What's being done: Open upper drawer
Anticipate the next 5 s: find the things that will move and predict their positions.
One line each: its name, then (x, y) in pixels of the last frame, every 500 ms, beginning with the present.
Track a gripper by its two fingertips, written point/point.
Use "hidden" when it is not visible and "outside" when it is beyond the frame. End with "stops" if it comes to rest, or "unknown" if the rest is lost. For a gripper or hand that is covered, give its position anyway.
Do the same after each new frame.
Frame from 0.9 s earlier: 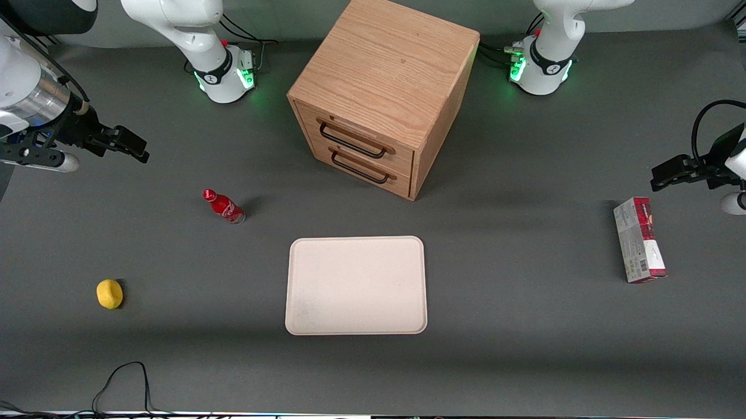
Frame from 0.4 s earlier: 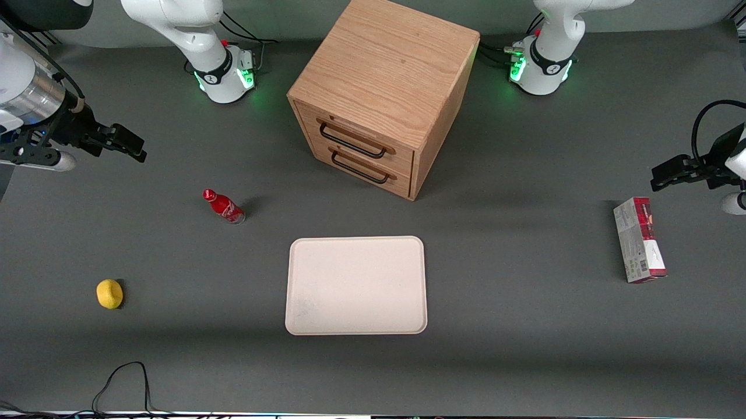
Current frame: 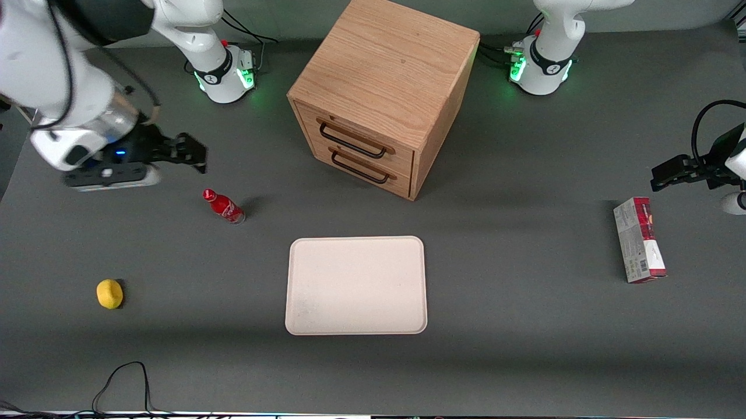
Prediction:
wooden upper drawer with black handle: (375, 102) (375, 102) (375, 102) (375, 102) (375, 102) (375, 103) (373, 106) (367, 117) (353, 142) (340, 165) (332, 179)
gripper: (158, 174)/(201, 170) (258, 143)/(296, 118) (306, 138)/(327, 102) (322, 160)/(336, 123) (329, 171)/(343, 137) (331, 175)/(344, 142) (331, 176)/(344, 142) (321, 194)/(335, 161) (307, 220)/(323, 187) (283, 246)/(303, 213) (243, 274)/(269, 240)

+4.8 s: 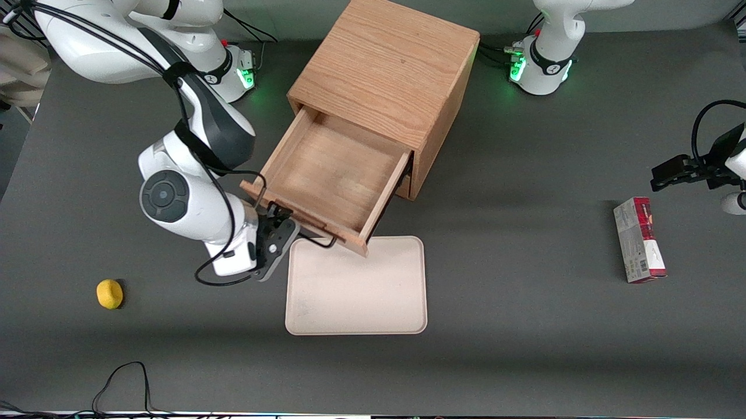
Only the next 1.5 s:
gripper: (267, 261)/(289, 228) (206, 280)/(238, 246) (102, 215)/(143, 201) (95, 153)/(138, 150)

